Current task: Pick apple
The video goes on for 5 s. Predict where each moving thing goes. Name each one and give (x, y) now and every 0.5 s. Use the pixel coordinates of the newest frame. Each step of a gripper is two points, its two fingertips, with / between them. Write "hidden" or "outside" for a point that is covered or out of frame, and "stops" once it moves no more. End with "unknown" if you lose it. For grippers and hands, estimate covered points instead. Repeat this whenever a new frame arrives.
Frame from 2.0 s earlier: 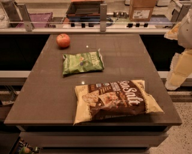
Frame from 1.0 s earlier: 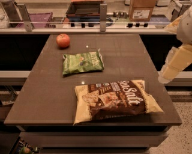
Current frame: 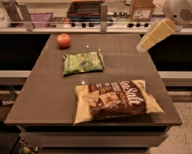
robot gripper: (140, 49)/(154, 2) (125, 39)/(143, 0) (111, 32)/(133, 1) (105, 30)/(132, 5) (103, 29)/(132, 7) (92, 28)/(120, 8) (81, 30)/(106, 12) (75, 33)/(97, 16) (72, 34)/(92, 18) (68, 34)/(88, 19) (63, 36)/(83, 22)

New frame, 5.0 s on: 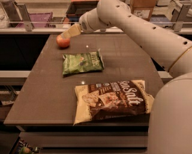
robot gripper: (63, 36)/(83, 22) (62, 38)/(81, 23) (61, 40)/(79, 26) (58, 42)/(76, 28) (55, 44)/(72, 30) (51, 46)/(68, 32) (52, 48)/(68, 35) (54, 49)/(68, 36) (56, 48)/(64, 38) stops

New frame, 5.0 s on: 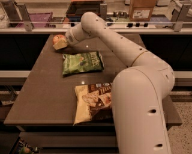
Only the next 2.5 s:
red apple: (60, 42) (59, 41) (58, 38) (58, 34) (59, 27) (60, 22)
robot gripper: (55, 48)/(63, 38) (55, 47)/(62, 37) (54, 45)/(61, 34) (54, 40)/(61, 30) (55, 34)/(62, 23) (56, 30)/(63, 18)

